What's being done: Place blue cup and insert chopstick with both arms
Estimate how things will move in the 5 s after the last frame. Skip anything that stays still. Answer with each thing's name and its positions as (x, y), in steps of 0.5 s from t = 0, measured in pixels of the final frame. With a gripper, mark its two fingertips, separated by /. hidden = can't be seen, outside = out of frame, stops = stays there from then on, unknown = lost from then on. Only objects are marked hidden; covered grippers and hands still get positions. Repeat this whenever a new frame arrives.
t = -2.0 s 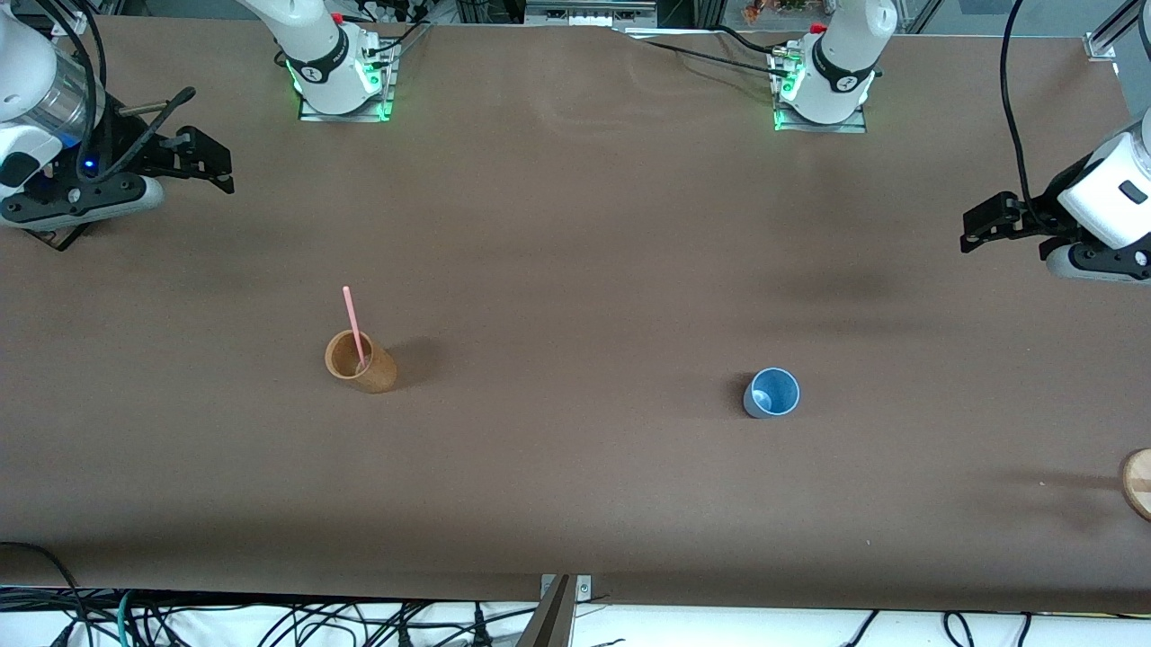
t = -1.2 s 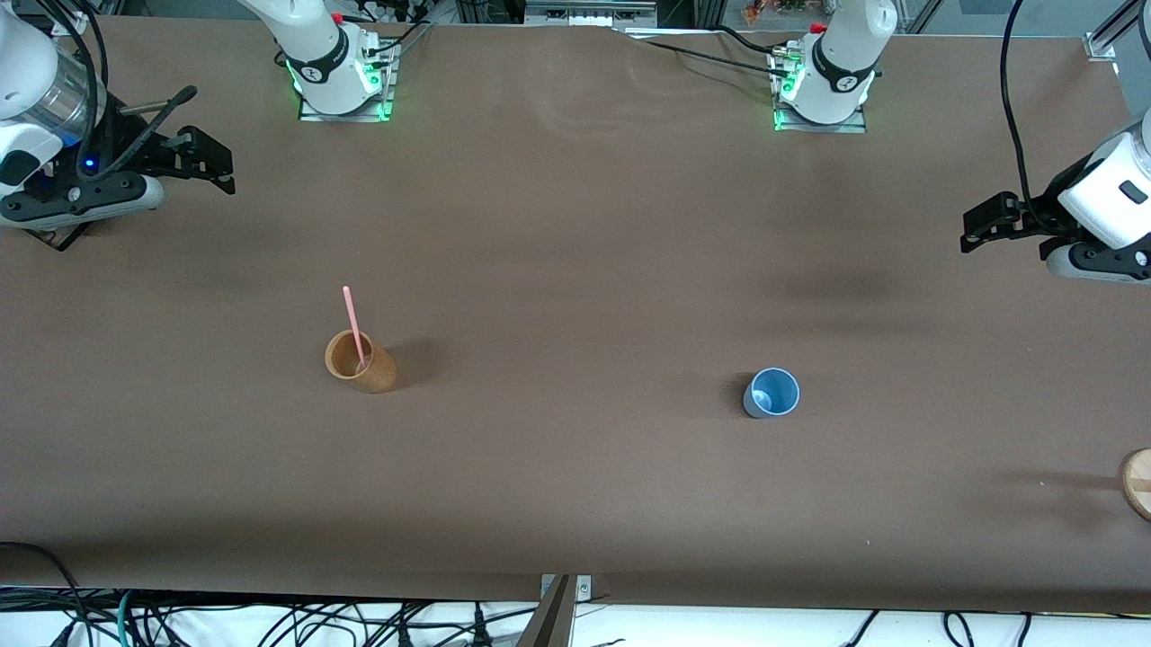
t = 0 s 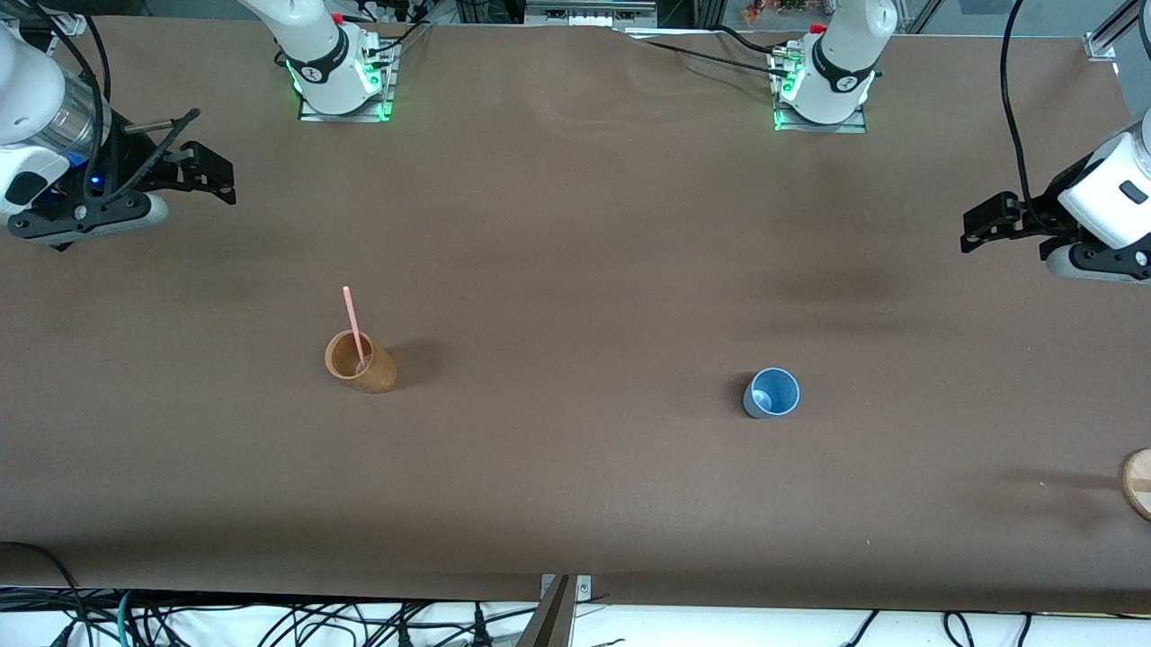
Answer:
blue cup: (772, 394) (772, 394) (772, 394) (772, 394) (772, 394) (772, 394) (772, 394) (771, 392) (754, 370) hidden hidden
robot's left gripper: (965, 244)/(1038, 252) (965, 244)/(1038, 252) (964, 244)/(1037, 252) (945, 246)/(1016, 256) (854, 307)/(916, 322) (789, 372)/(840, 387) (776, 387)/(823, 402) (789, 393)/(802, 398) (780, 378)/(782, 379) (654, 308)/(656, 308) (624, 286)/(631, 286)
robot's right gripper: (158, 211)/(229, 199) (158, 212)/(229, 199) (159, 212)/(230, 200) (165, 222)/(235, 210) (234, 279)/(290, 281) (305, 301)/(352, 309) (316, 313)/(359, 323) (332, 316)/(363, 323) (348, 318)/(362, 321) (355, 320)/(359, 321) (350, 315)/(354, 316)

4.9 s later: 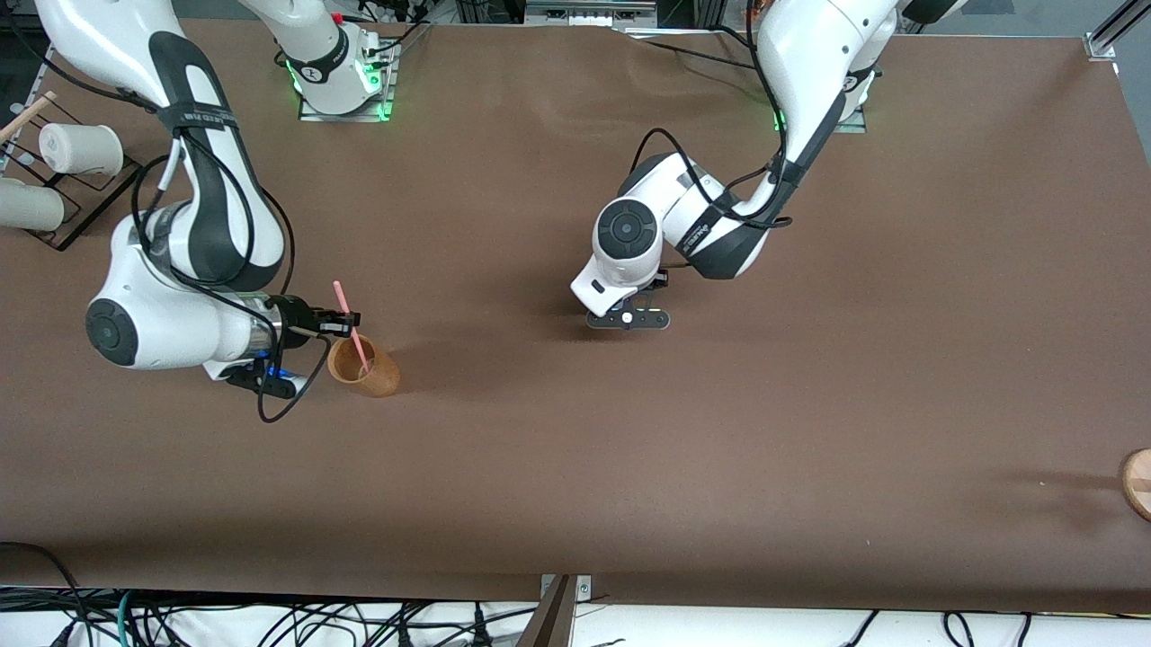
pink chopstick: (354, 331) (348, 304) (356, 268) (492, 269) (561, 259) (613, 245) (623, 245) (624, 247) (630, 259) stops
robot's left gripper: (626, 286)/(630, 286) (609, 282)/(647, 281) (733, 275)/(797, 276) (868, 254)/(939, 256) (953, 220)/(1025, 213) (941, 200)/(1013, 194) stops
robot's right gripper: (351, 318)/(355, 318) (342, 285)/(346, 286) (352, 246)/(356, 248) (490, 252)/(494, 254) (599, 233)/(603, 235) (625, 224)/(629, 227) (634, 226)/(638, 229) (631, 228)/(635, 231) (623, 227)/(640, 245) (596, 221)/(633, 254) (448, 272)/(491, 298)

